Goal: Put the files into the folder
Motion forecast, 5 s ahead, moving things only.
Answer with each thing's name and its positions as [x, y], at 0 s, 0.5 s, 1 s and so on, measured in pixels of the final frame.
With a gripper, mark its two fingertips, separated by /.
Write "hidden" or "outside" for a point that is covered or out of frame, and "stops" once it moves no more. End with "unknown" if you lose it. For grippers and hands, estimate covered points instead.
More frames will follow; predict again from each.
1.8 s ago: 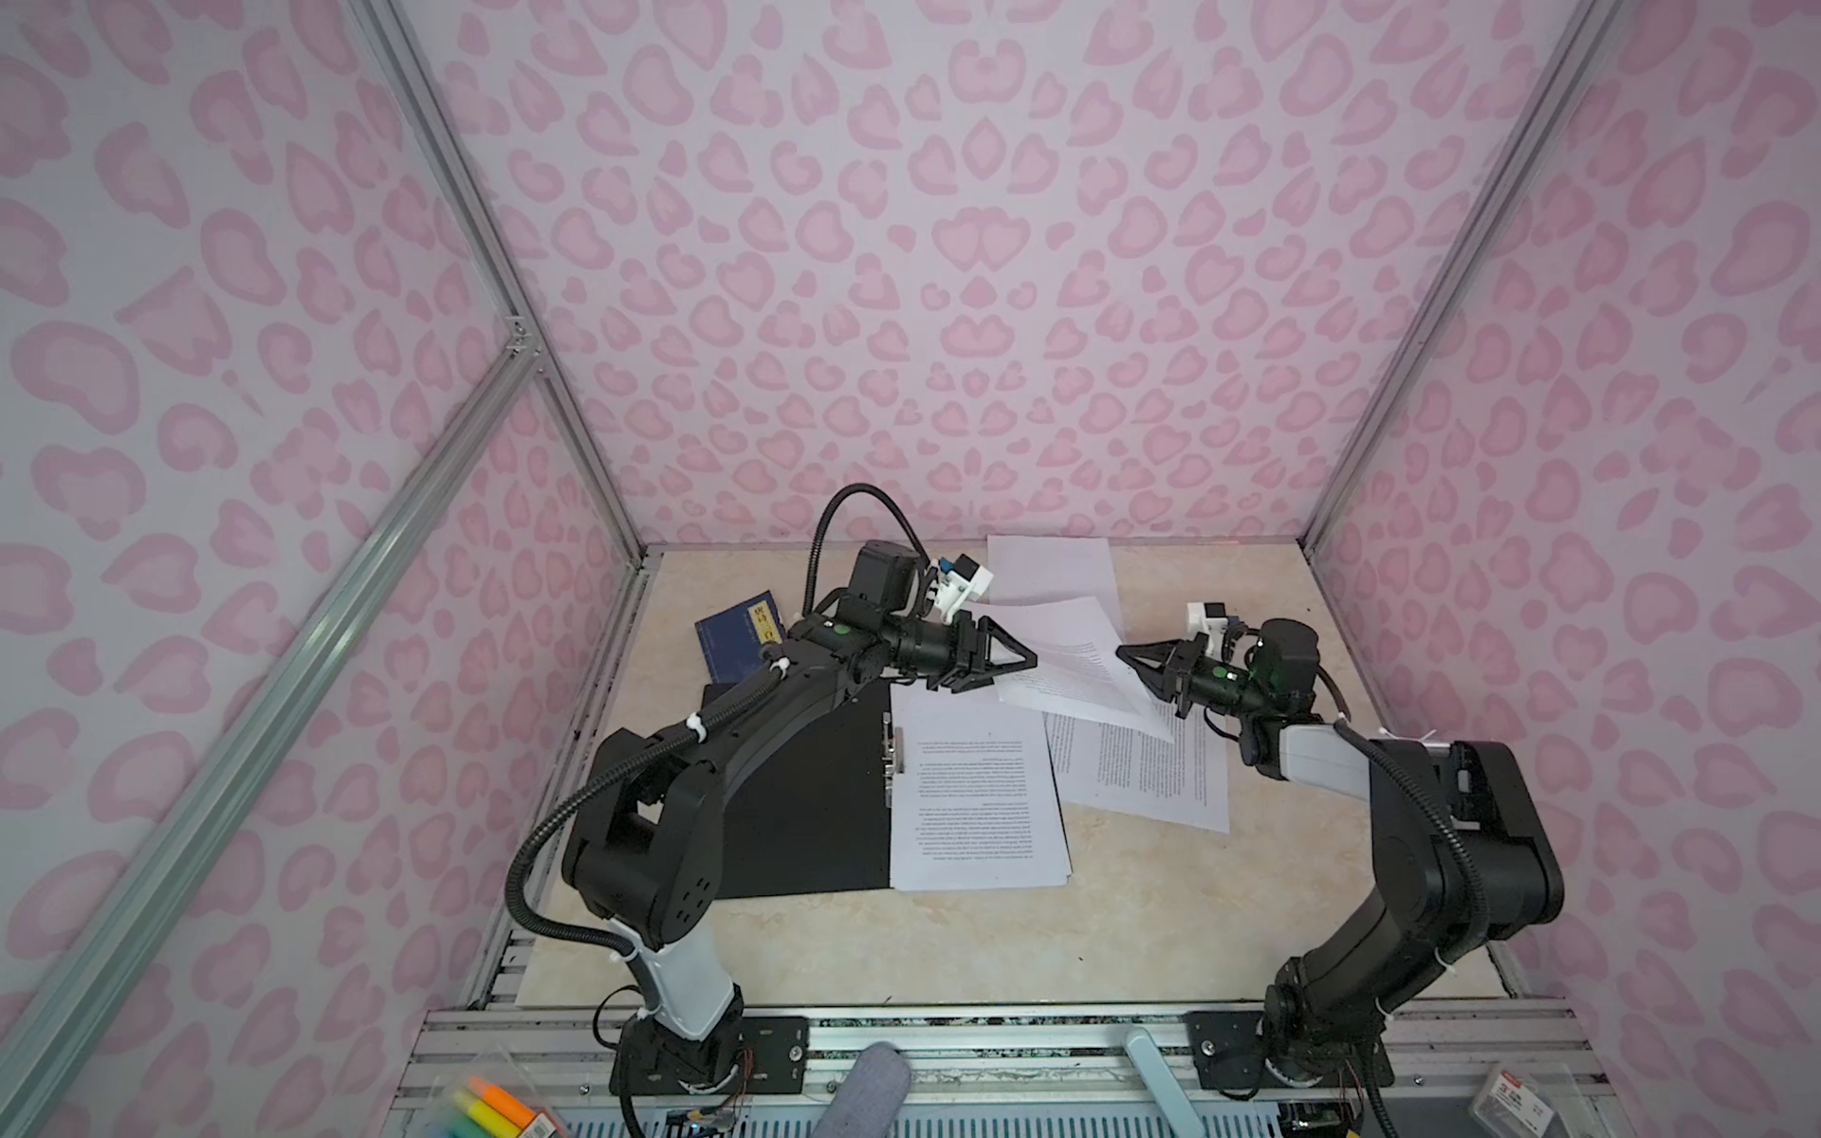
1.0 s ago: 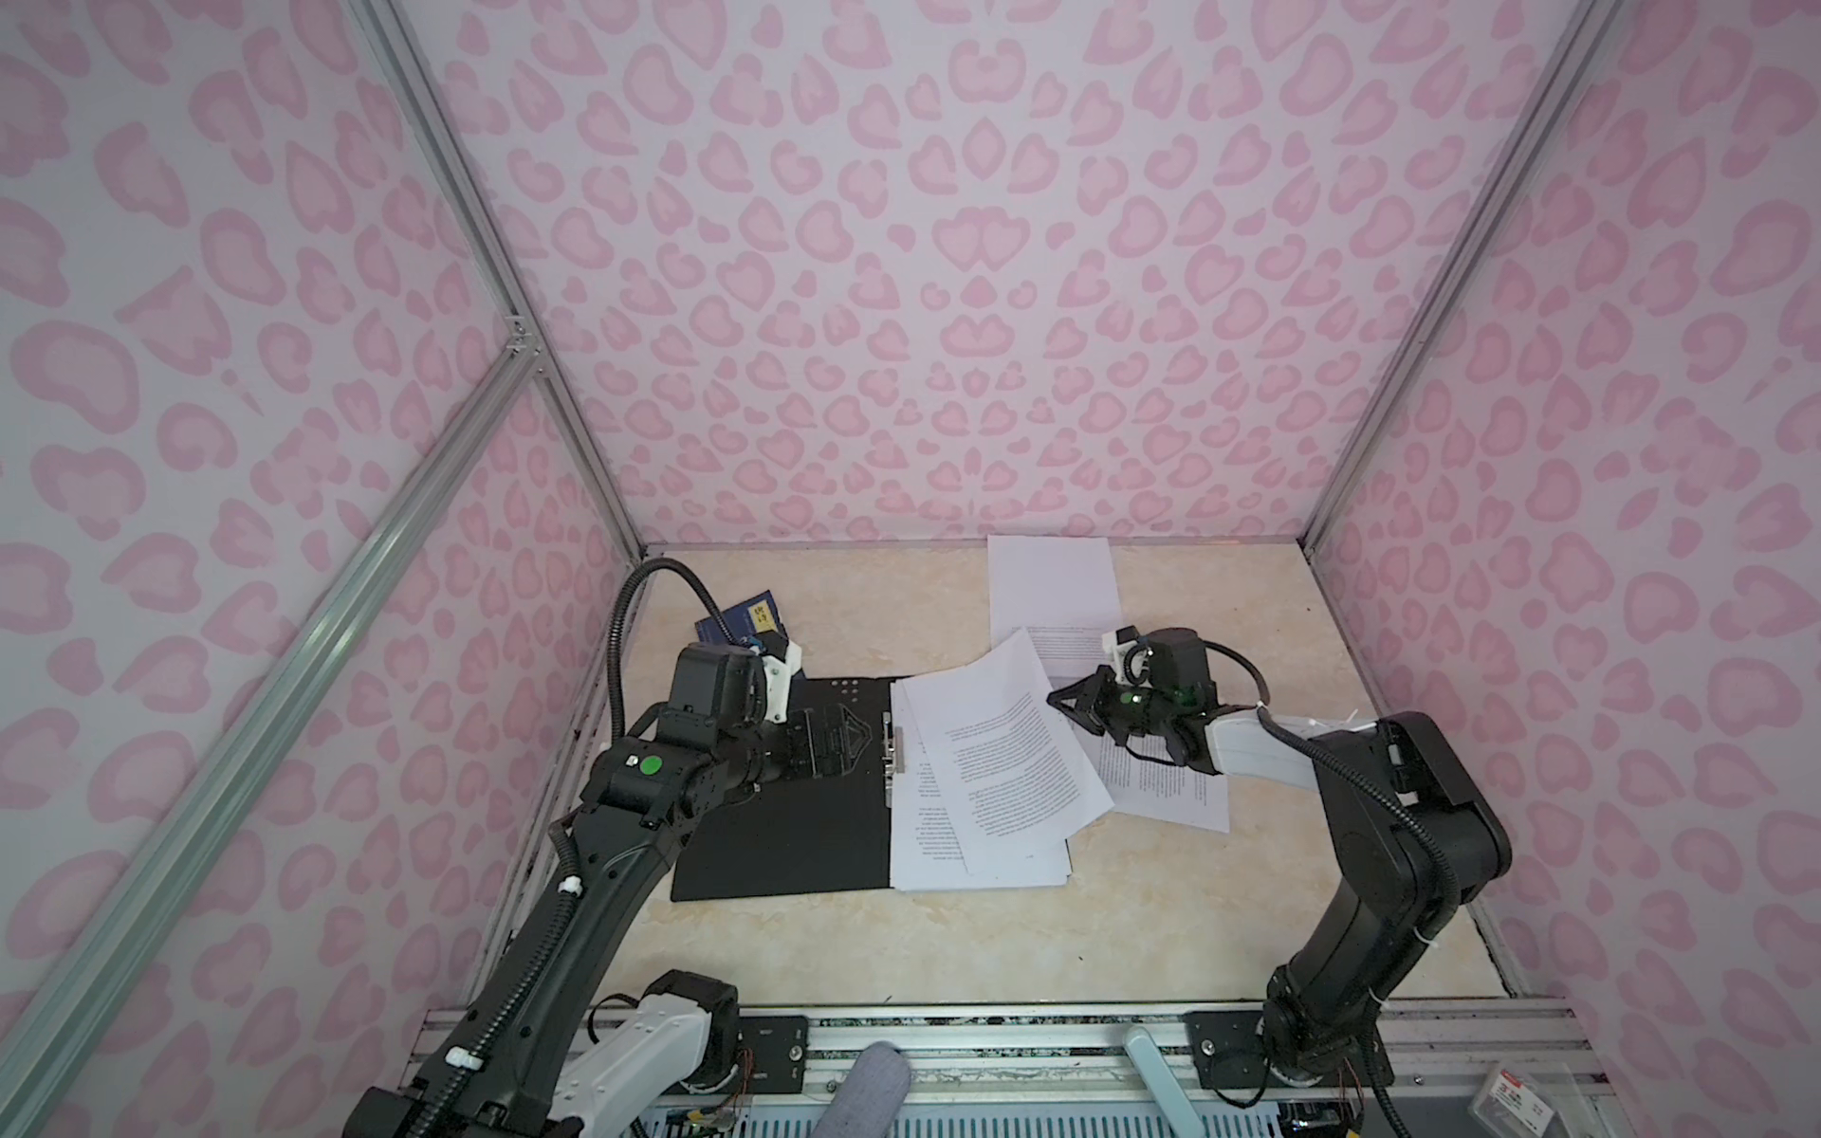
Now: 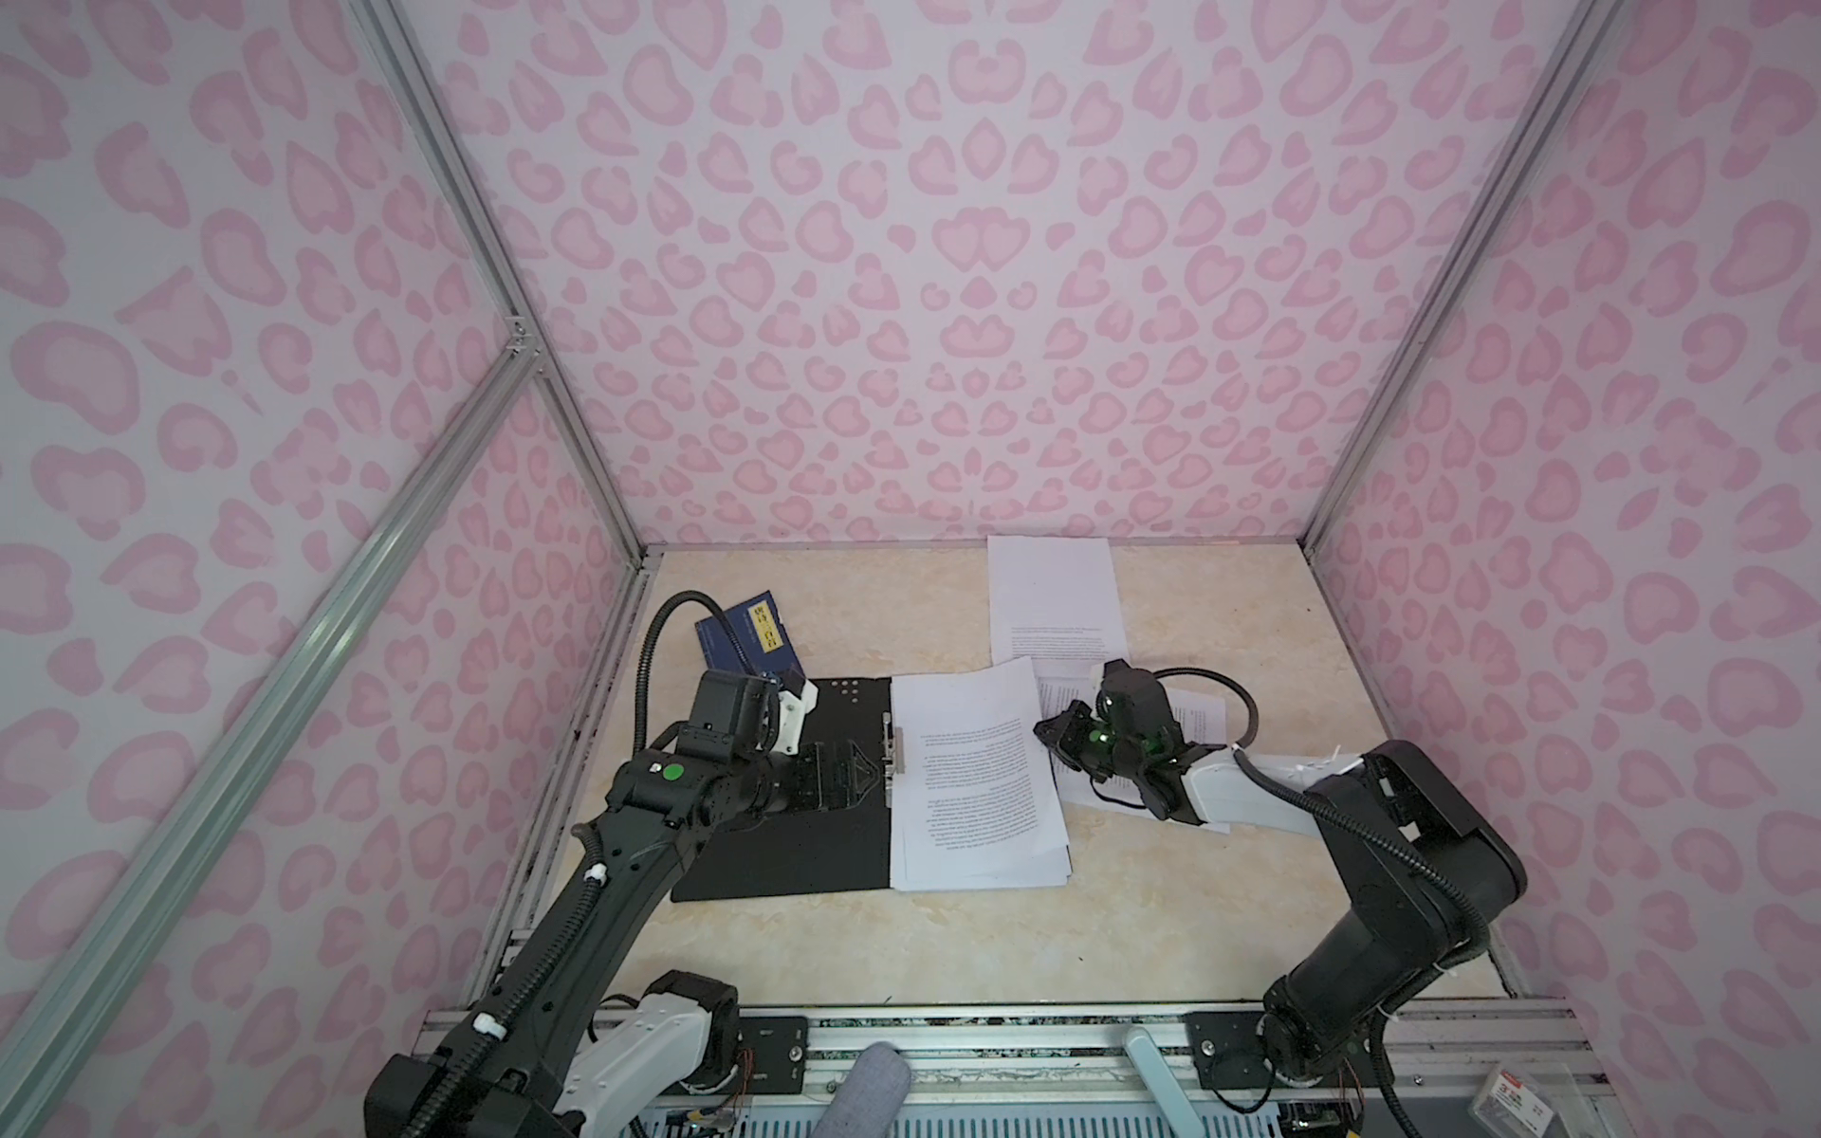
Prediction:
robot's left gripper: [813, 785]/[876, 774] [814, 786]/[877, 775] [818, 794]/[881, 780] [854, 832]/[920, 826] [880, 843]/[946, 842] [885, 844]/[952, 842] [832, 812]/[902, 802] [813, 833]/[880, 813] stops
robot's right gripper: [1035, 727]/[1036, 728] [1029, 733]/[1031, 735] [1021, 729]/[1043, 748] [1024, 751]/[1061, 772] [1014, 790]/[1052, 807] [1009, 789]/[1046, 805] [1017, 774]/[1059, 789] [1002, 774]/[1042, 785] stops

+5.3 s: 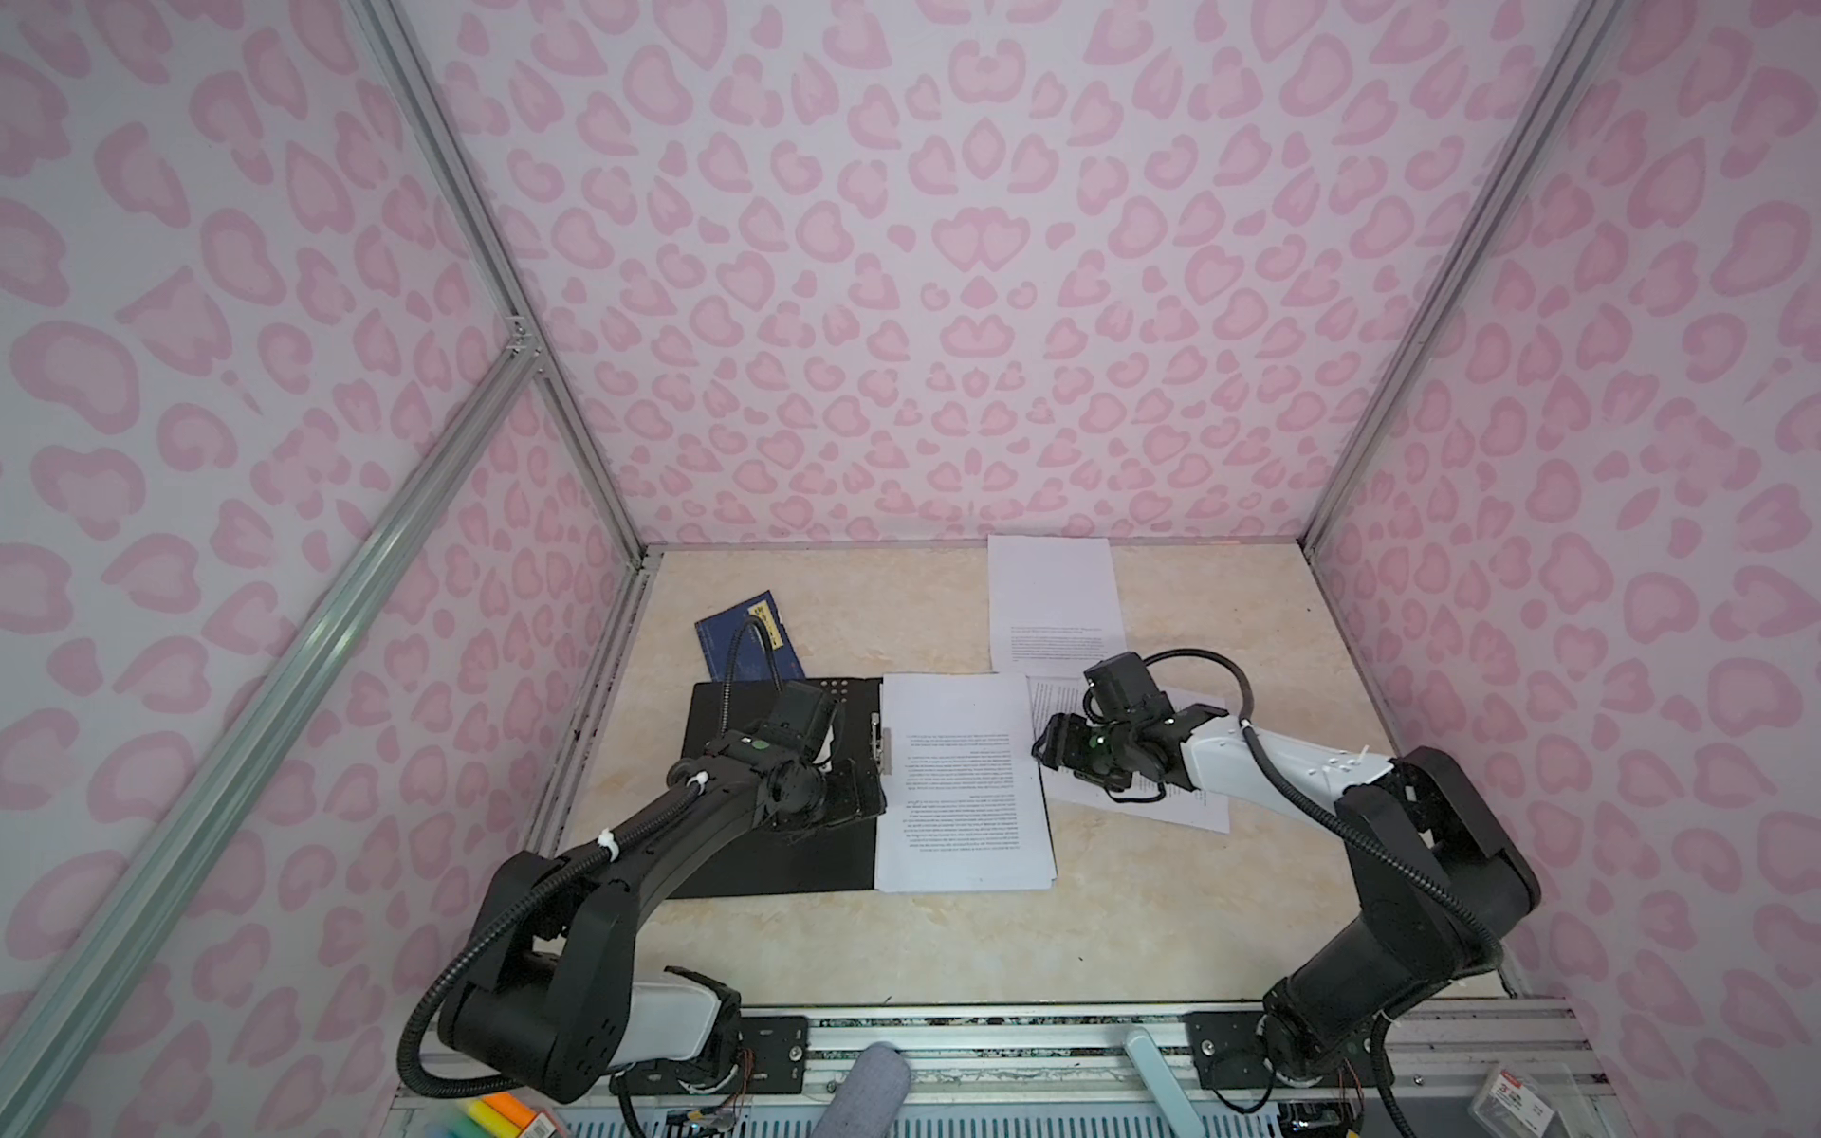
white sheet full of text: [1132, 754] [1132, 755] [1144, 784] [1162, 812] [1172, 802] [1173, 775] [1157, 758] [1167, 768] [1172, 782] [1168, 794] [1160, 798]
robot's left gripper: [818, 823]/[884, 802] [910, 783]/[977, 777] [1031, 760]/[1097, 760] [1078, 788]/[1145, 789] [1091, 779]/[1155, 779] [1096, 751]/[1155, 756] [1088, 750]/[1144, 762] stops
robot's right gripper: [1033, 751]/[1073, 765] [1145, 702]/[1189, 725] [1193, 762]/[1233, 799] [1231, 752]/[1275, 797] [1237, 764]/[1279, 810] [1193, 746]/[1230, 789] [1176, 673]/[1207, 712] [1149, 660]/[1181, 690] [1148, 685]/[1175, 705] [1155, 715]/[1189, 736] [1173, 736]/[1188, 745]

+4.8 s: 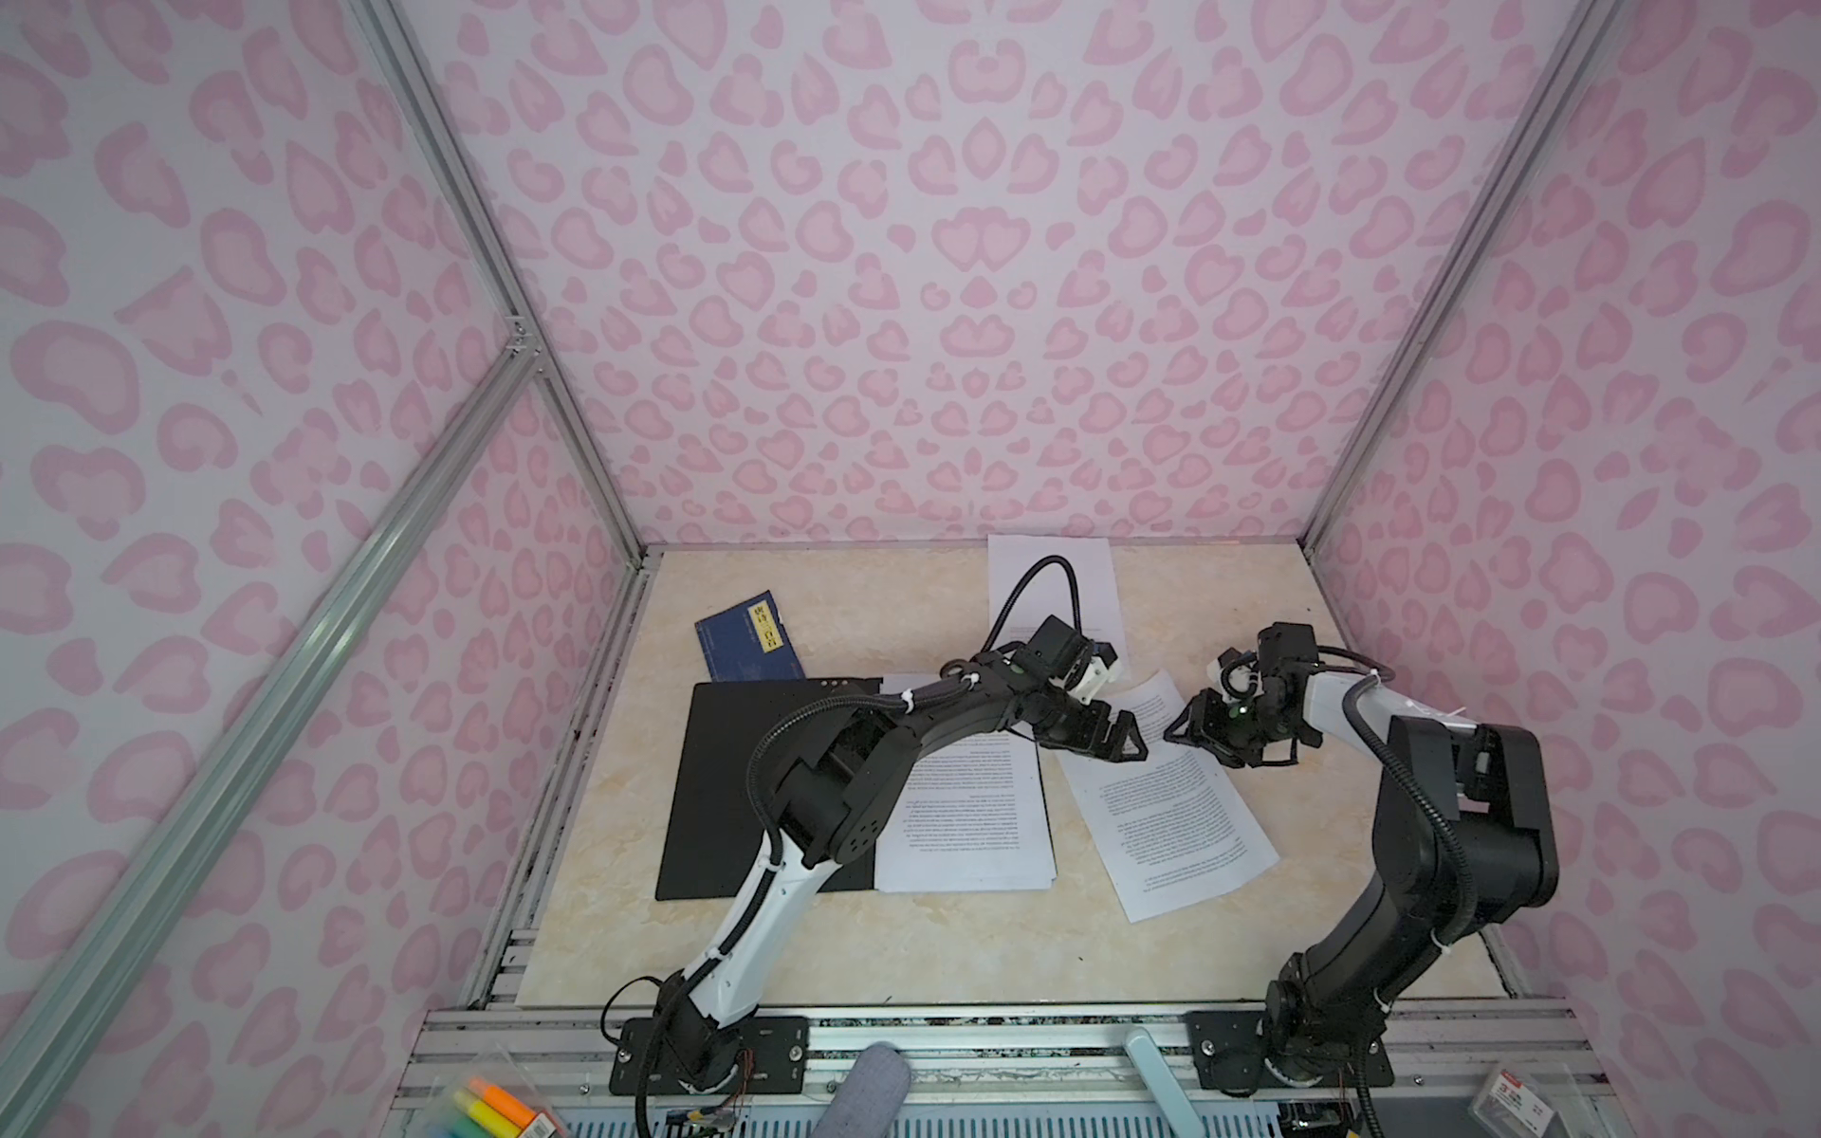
white sheet full of text: [1161, 799] [1158, 797] [1165, 780] [1178, 756] [1124, 707] [1009, 694] [988, 760] [965, 762] stops
robot's left gripper: [1088, 749]/[1140, 759] [1087, 747]/[1140, 755] [1102, 747]/[1160, 756] [1127, 720]/[1186, 740] [953, 673]/[1020, 712] [817, 738]/[895, 764] [802, 774]/[879, 798] [815, 786]/[890, 813] stops
robot's right gripper: [1165, 735]/[1186, 748] [1180, 741]/[1185, 744] [1190, 730]/[1192, 731] [1211, 701]/[1212, 702] [1152, 647]/[1154, 648] [1059, 635]/[1061, 636] [1030, 715]/[1032, 716] [1009, 714]/[1011, 714] [998, 722]/[1000, 723] stops

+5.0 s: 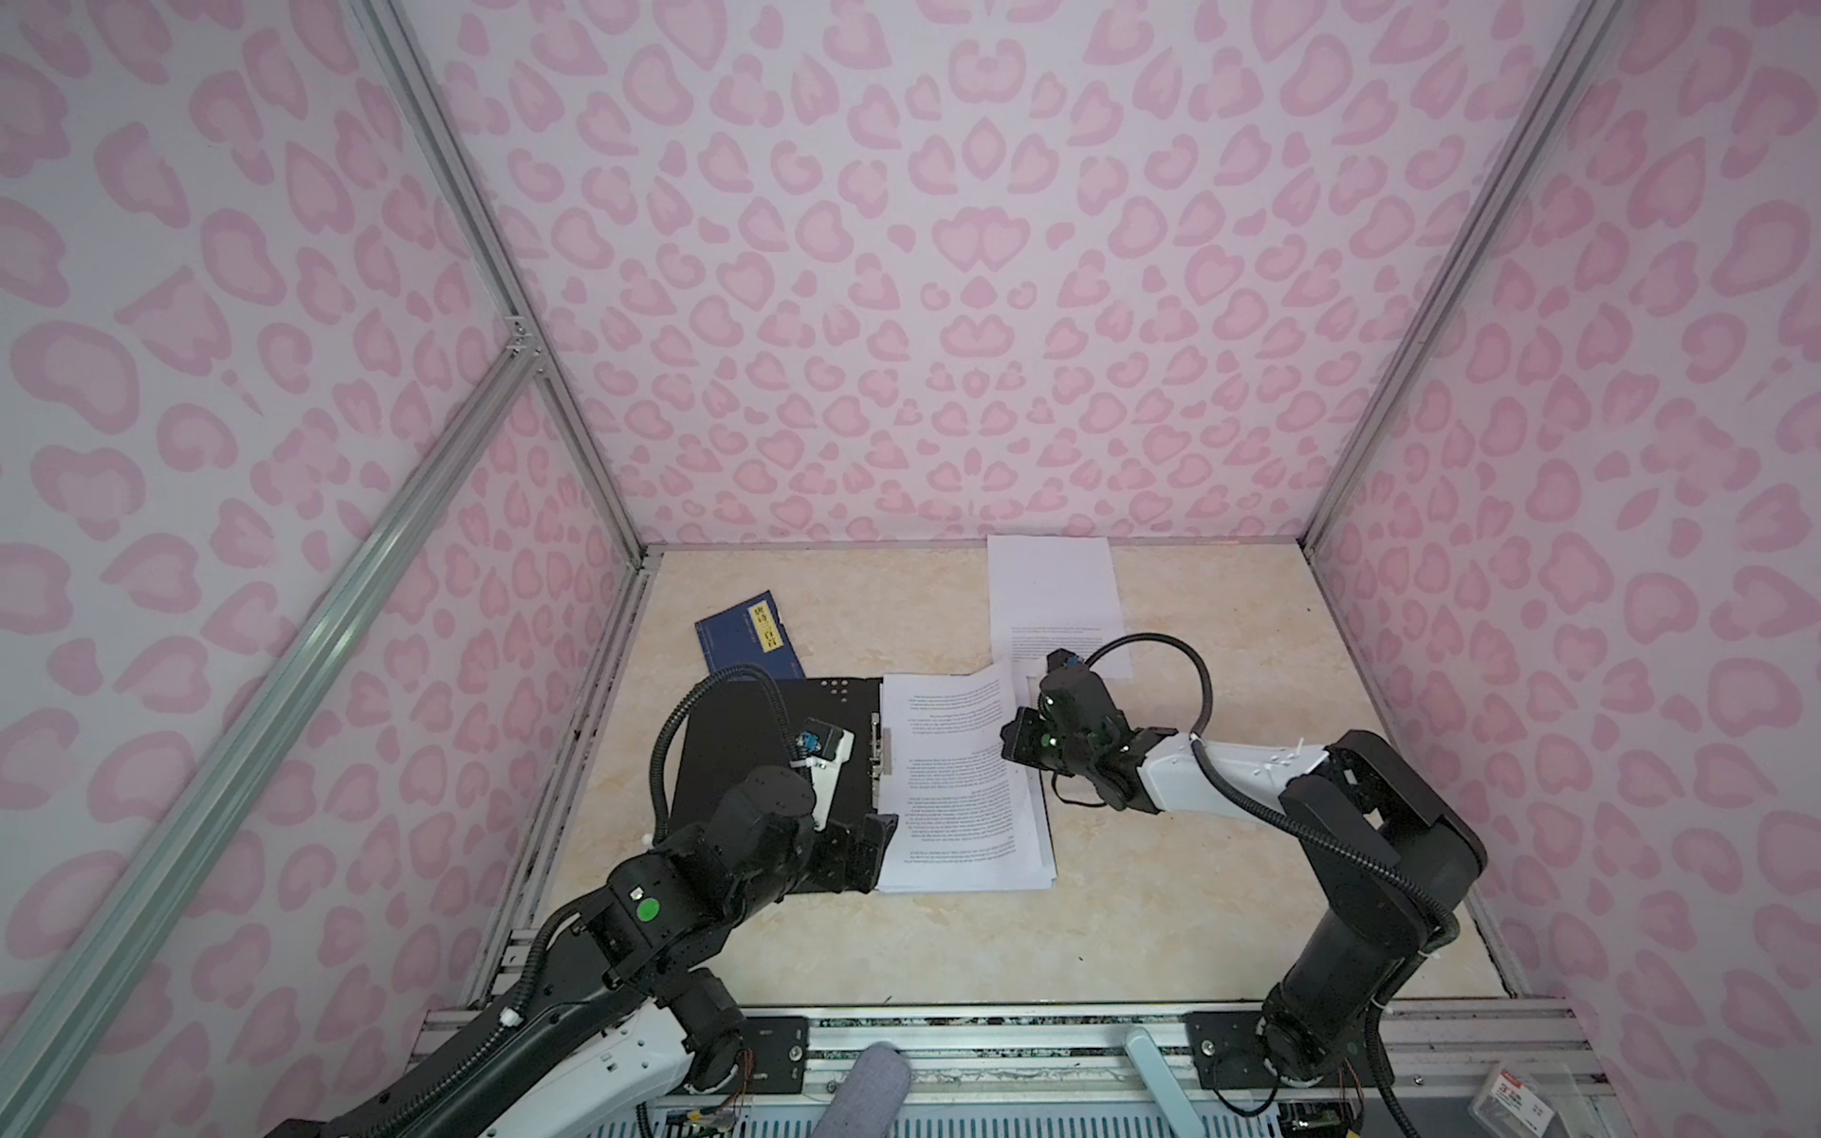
white sheet with one paragraph: [1056, 606] [1056, 606] [1056, 606] [1056, 606] [1063, 608] [1073, 610] [1112, 632] [1155, 679] [1172, 697] stops
robot's left gripper: [821, 791]/[895, 818] [822, 791]/[895, 818] [822, 791]/[895, 819] [823, 793]/[896, 820] [818, 790]/[892, 816] [817, 785]/[892, 810] [856, 767]/[929, 790] [960, 760]/[1014, 778] [1040, 745]/[1083, 756] [942, 686]/[984, 683] [887, 688]/[930, 682]
robot's right gripper: [1002, 731]/[1003, 732] [997, 734]/[999, 734] [985, 735]/[1013, 743] [1003, 735]/[1051, 745] [1037, 664]/[1085, 674] [1048, 647]/[1090, 658] [1119, 684]/[1156, 708] [1188, 753]/[1227, 787] [1174, 712]/[1214, 742] [1067, 690]/[1075, 692] [1036, 700]/[1042, 701]

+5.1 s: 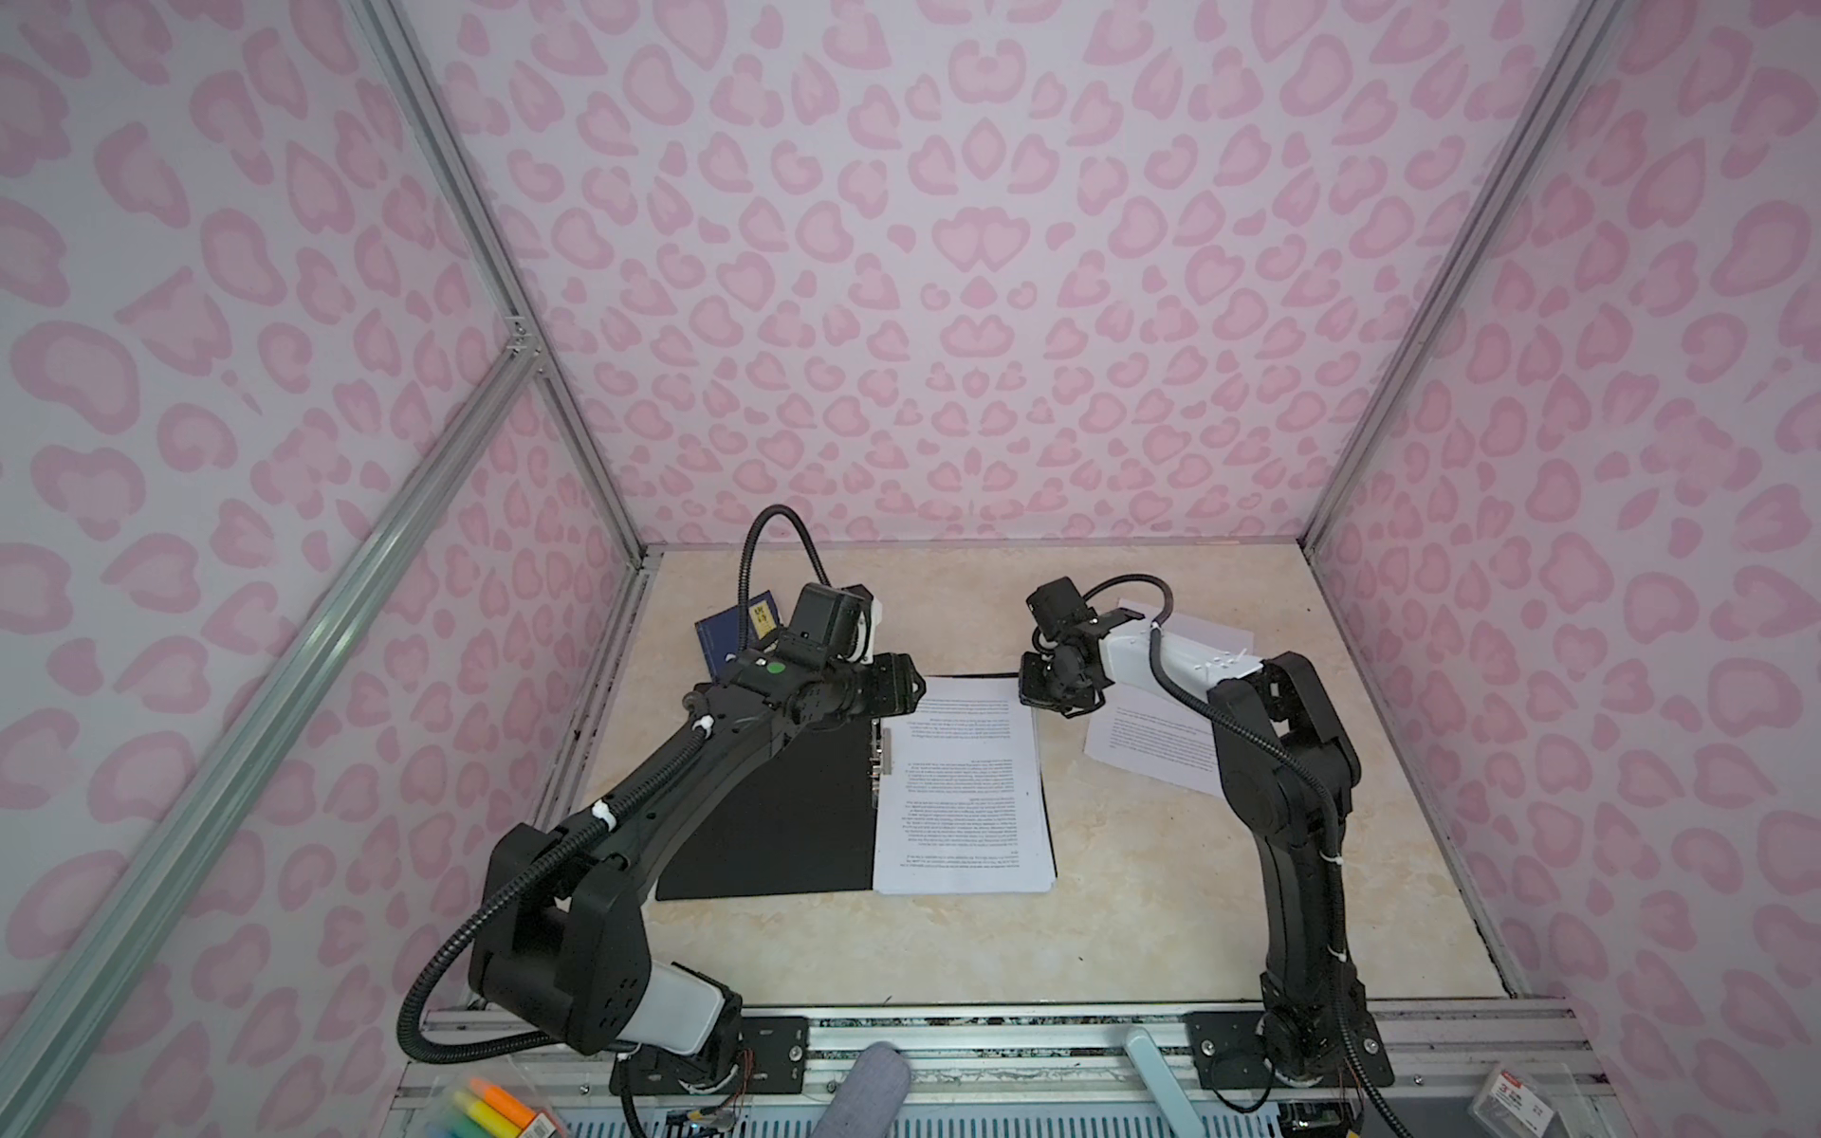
white sheet with one paragraph: [1172, 697] [1172, 697] [1172, 700] [1167, 740] [1169, 748] [1169, 751] [1173, 751] [1182, 751] [1188, 751] [1180, 754] [1178, 733]
robot's left gripper: [883, 692]/[925, 686] [873, 704]/[916, 697] [906, 722]/[947, 718] [1005, 741]/[1047, 747] [1119, 769]/[1160, 781] [1110, 805]/[1154, 820] [1107, 805]/[1153, 817] [1106, 806]/[1151, 814] [1105, 807]/[1150, 814] [1107, 805]/[1150, 811] [1129, 774]/[1174, 783]
robot's right gripper: [1031, 699]/[1037, 700] [1030, 688]/[1038, 690] [1110, 708]/[1143, 718] [1122, 777]/[1153, 787] [1203, 670]/[1243, 699] [1214, 643]/[1254, 672] [1189, 656]/[1221, 687] [1196, 698]/[1227, 748] [1211, 692]/[1229, 749] [1220, 713]/[1237, 746] [1231, 719]/[1232, 722]

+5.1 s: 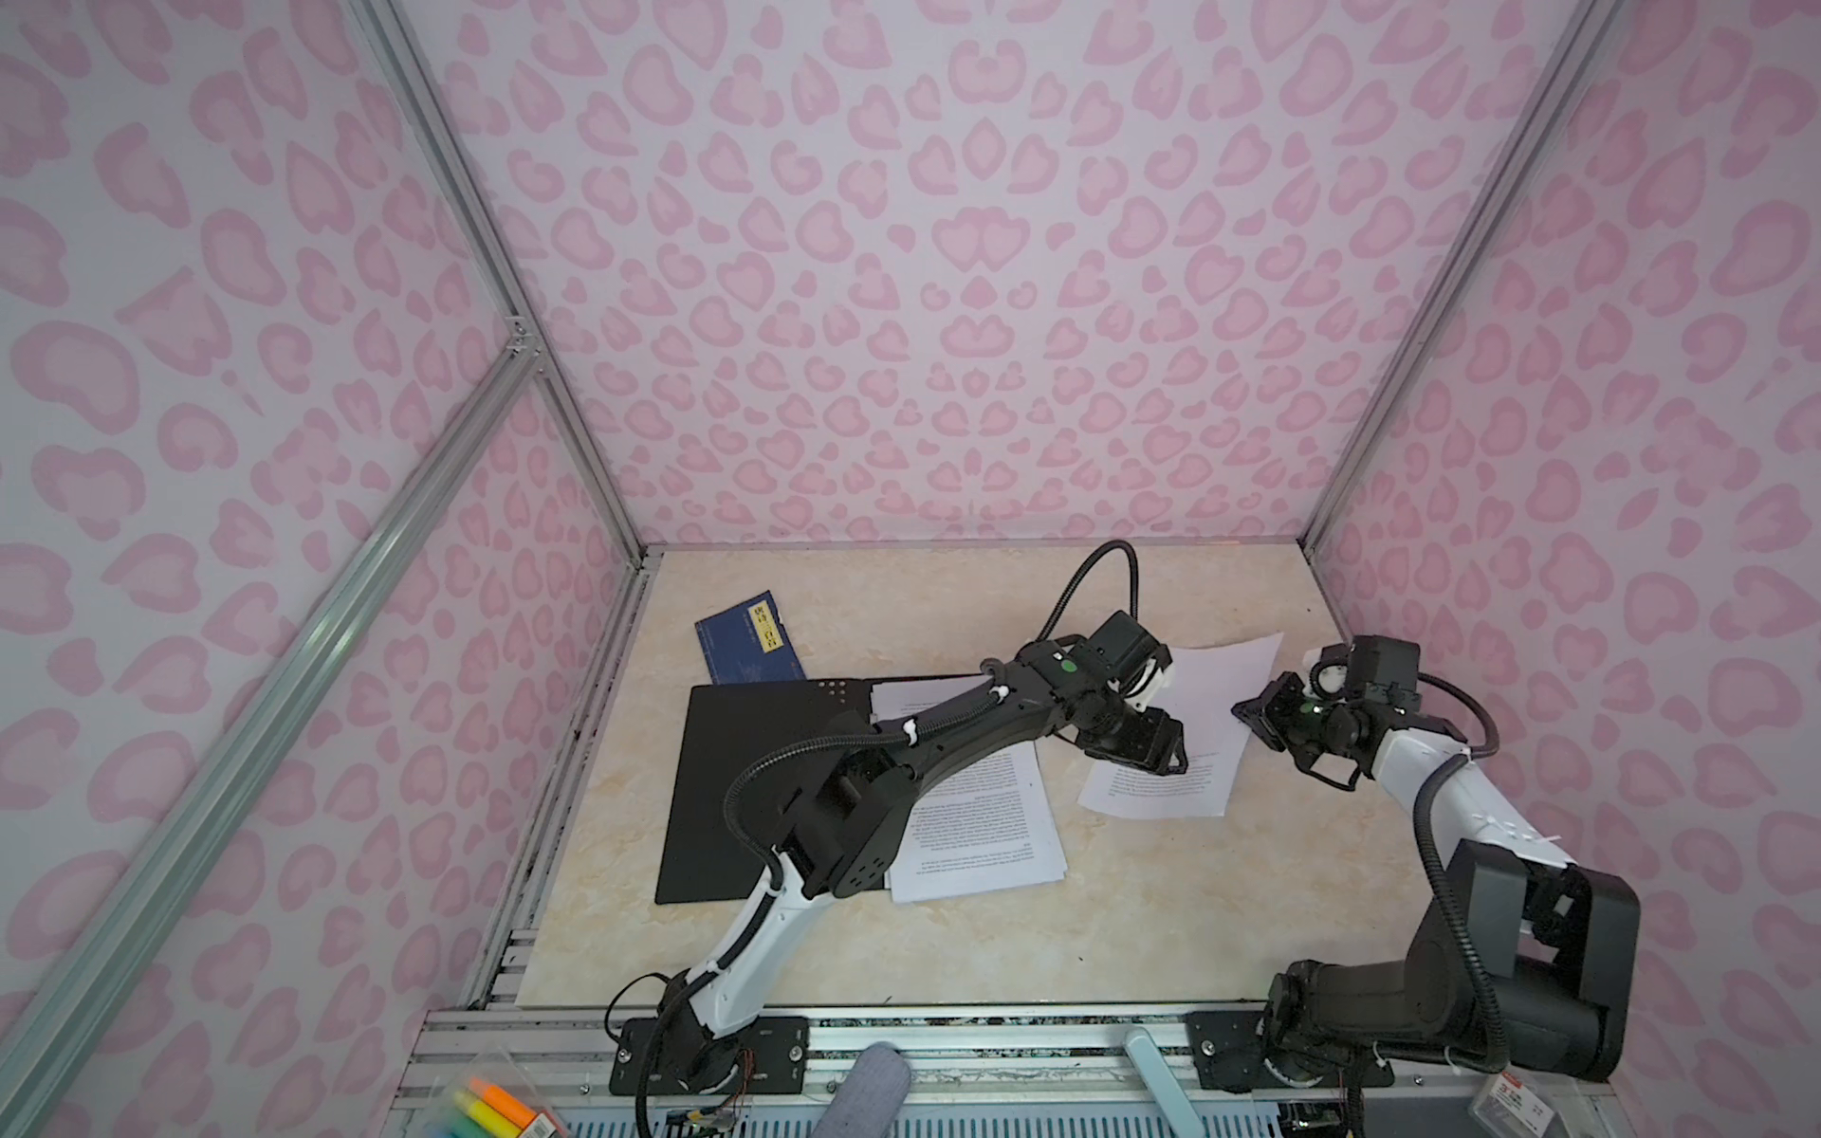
white sheet with one paragraph: [1178, 728] [1149, 638] [1013, 634] [989, 729] [982, 757] [972, 765] [965, 772] stops
robot's left gripper: [1142, 756]/[1187, 767] [984, 679]/[1038, 689] [802, 754]/[879, 750] [804, 765]/[880, 759] [810, 789]/[885, 784] [814, 793]/[888, 787] [816, 791]/[890, 786] [818, 794]/[892, 789] [820, 823]/[893, 814] [841, 852]/[910, 844] [855, 857]/[921, 848]
robot's right gripper: [1234, 708]/[1234, 709] [1168, 613]/[1169, 614] [1019, 606]/[1020, 607] [1042, 707]/[1043, 708] [1016, 723]/[1017, 723] [1008, 732]/[1010, 732] [1003, 743]/[1005, 742] [1002, 751]/[1004, 751] [1010, 742]/[1046, 743] [1028, 815]/[1071, 819] [1014, 820]/[1052, 825]

